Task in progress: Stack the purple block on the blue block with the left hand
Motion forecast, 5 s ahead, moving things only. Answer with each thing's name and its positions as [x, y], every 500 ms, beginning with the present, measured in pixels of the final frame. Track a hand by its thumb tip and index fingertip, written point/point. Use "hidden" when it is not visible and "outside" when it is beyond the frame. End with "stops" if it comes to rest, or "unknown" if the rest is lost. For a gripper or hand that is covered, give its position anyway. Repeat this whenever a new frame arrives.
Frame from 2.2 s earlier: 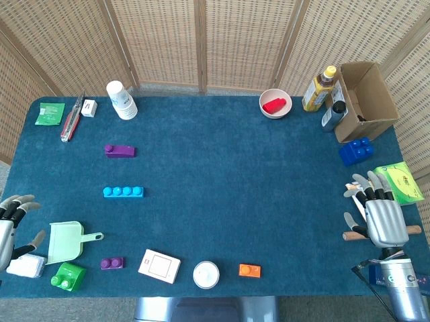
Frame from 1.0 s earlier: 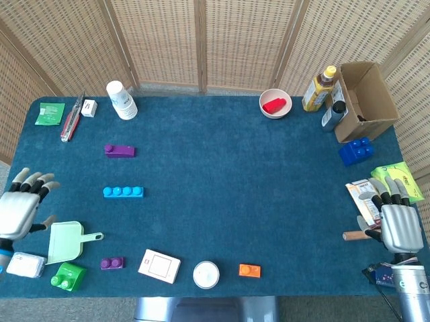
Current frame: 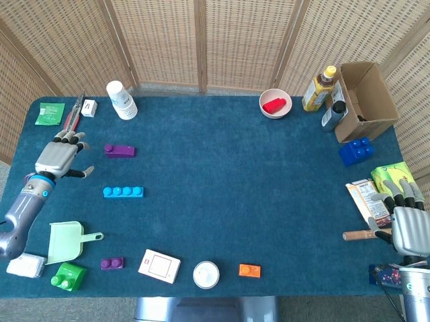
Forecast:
long purple sloped block: [120, 151] [120, 151] [120, 151] [120, 151] [120, 152] [119, 152] [117, 151] [112, 166] [107, 181] [111, 190] [114, 188]
left hand: [93, 168]/[89, 147] [104, 162]/[101, 139] [110, 161]/[114, 136] [116, 160]/[122, 137] [116, 159]/[121, 142] [115, 158]/[118, 144] [115, 159]/[117, 144] [109, 174]/[112, 158] [104, 190]/[107, 174] [108, 197]/[111, 183] [111, 195]/[115, 181]
right hand: [370, 218]/[372, 198] [374, 217]/[376, 197] [380, 218]/[384, 198] [389, 220]/[394, 200] [396, 224]/[402, 204] [399, 226]/[406, 207] [391, 223]/[397, 204] [386, 220]/[391, 200] [386, 220]/[390, 200] [390, 222]/[394, 202] [392, 223]/[397, 204]

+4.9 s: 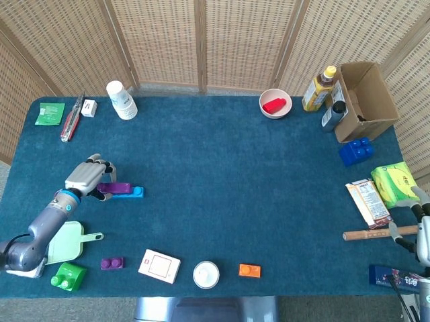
left hand: [111, 195]/[114, 180] [113, 196]/[116, 181] [114, 196]/[117, 182] [115, 196]/[118, 182] [117, 195]/[121, 175] [119, 193]/[126, 159] [124, 189]/[126, 153] [132, 183]/[127, 152] [141, 182]/[135, 155] [144, 185]/[139, 158] [144, 186]/[138, 159]
right hand: [392, 223]/[396, 204] [394, 223]/[398, 205] [395, 225]/[401, 205] [398, 226]/[404, 206] [401, 227]/[407, 207] [402, 227]/[408, 207] [398, 226]/[405, 206] [398, 226]/[405, 207] [403, 228]/[410, 209] [406, 229]/[412, 209] [407, 230]/[413, 210]

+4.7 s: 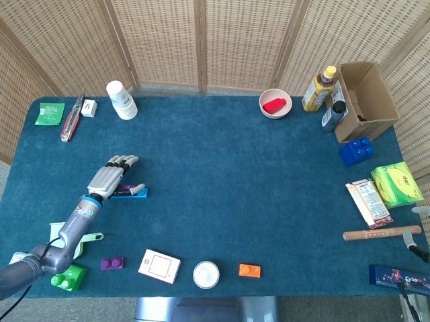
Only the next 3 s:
left hand: [144, 185]/[138, 158] [144, 186]/[138, 159] [144, 183]/[138, 155] [137, 181]/[131, 149] [112, 193]/[104, 160] [77, 215]/[66, 182] [49, 232]/[36, 199]
right hand: [406, 229]/[413, 209] [407, 230]/[414, 210] [408, 230]/[415, 210] [404, 225]/[411, 205] [391, 221]/[397, 199] [374, 220]/[377, 195] [359, 219]/[361, 191]

